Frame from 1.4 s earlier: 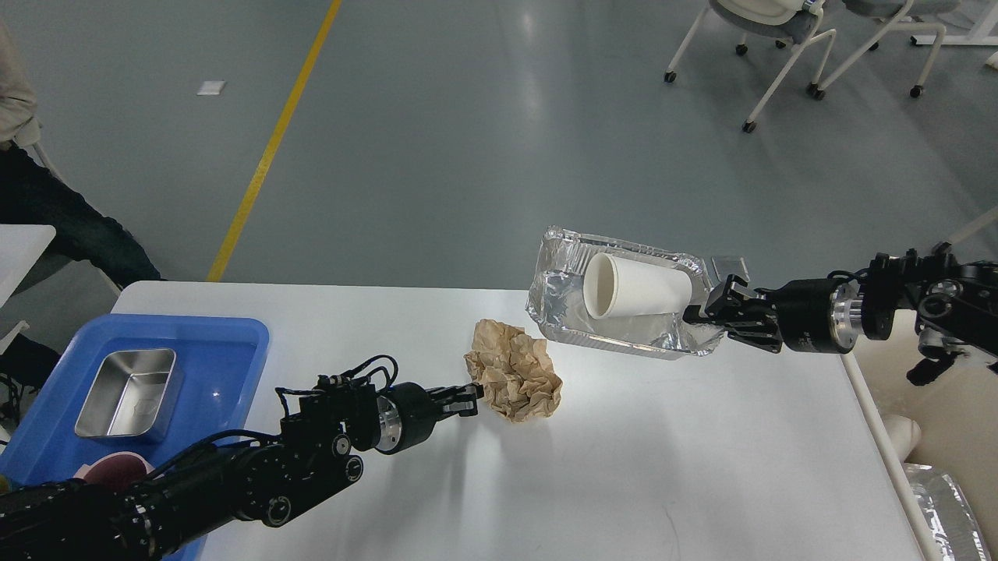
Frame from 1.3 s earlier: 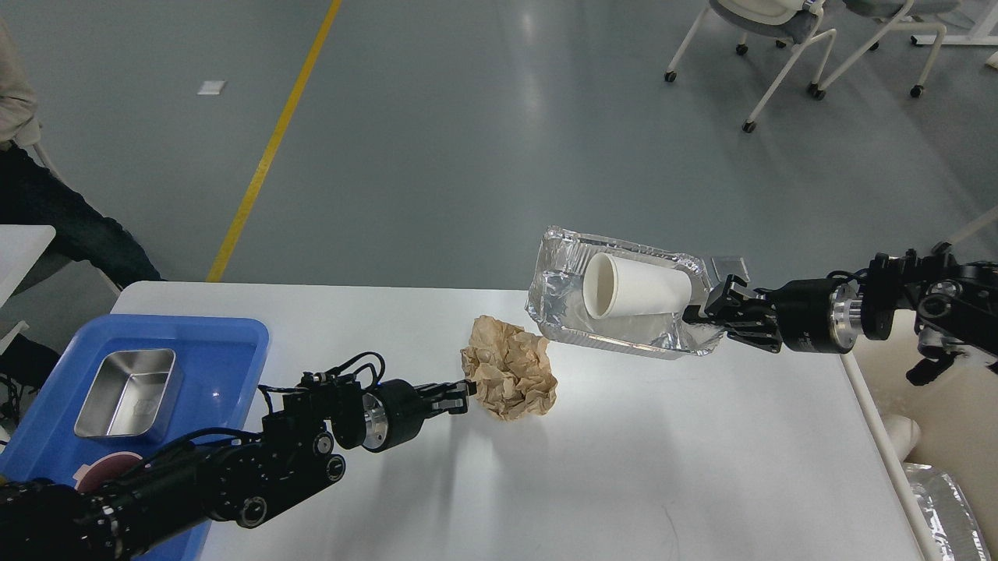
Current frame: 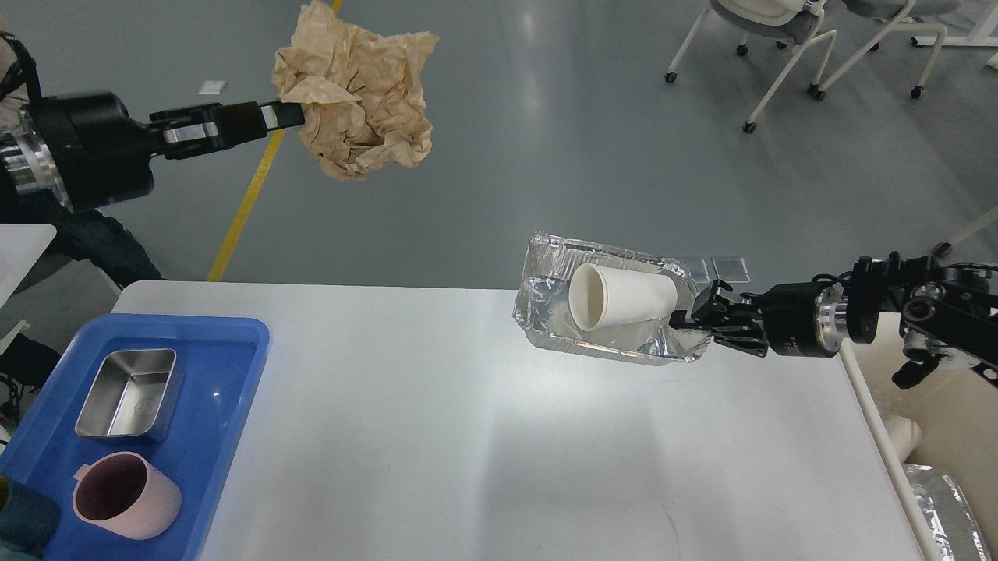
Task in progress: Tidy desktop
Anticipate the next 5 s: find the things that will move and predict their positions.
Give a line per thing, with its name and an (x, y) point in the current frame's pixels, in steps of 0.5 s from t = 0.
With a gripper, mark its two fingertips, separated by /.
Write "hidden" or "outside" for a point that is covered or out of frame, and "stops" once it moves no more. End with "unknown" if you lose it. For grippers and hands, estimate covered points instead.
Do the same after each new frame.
crumpled brown paper: (356, 92) (447, 142) (546, 246) (623, 334) (645, 337) (656, 330) (677, 329) (789, 311) (938, 355) (968, 475) (969, 534)
aluminium foil tray: (613, 301) (606, 312) (601, 321) (595, 332) (599, 334) (602, 330) (628, 329) (738, 303) (909, 339) (947, 447) (949, 501)
white paper cup: (622, 296) hidden hidden hidden hidden (607, 312) (627, 312) (743, 286) (926, 322) hidden hidden
robot's left gripper: (314, 82)/(314, 82) (564, 136)/(563, 136) (600, 250)/(598, 250) (574, 320)/(572, 319) (607, 319)/(604, 317) (633, 326)/(578, 308) (559, 173)/(514, 196) (245, 74)/(286, 141) (216, 167)/(265, 217) (212, 190)/(261, 239) (184, 194)/(238, 241)
robot's right gripper: (664, 319)/(664, 319) (646, 341)/(646, 341) (650, 343)/(650, 343) (652, 338)/(652, 338) (654, 332)/(654, 332) (658, 331)/(658, 331) (672, 339)/(672, 339) (805, 325)/(805, 325) outside outside (855, 185)/(825, 243)

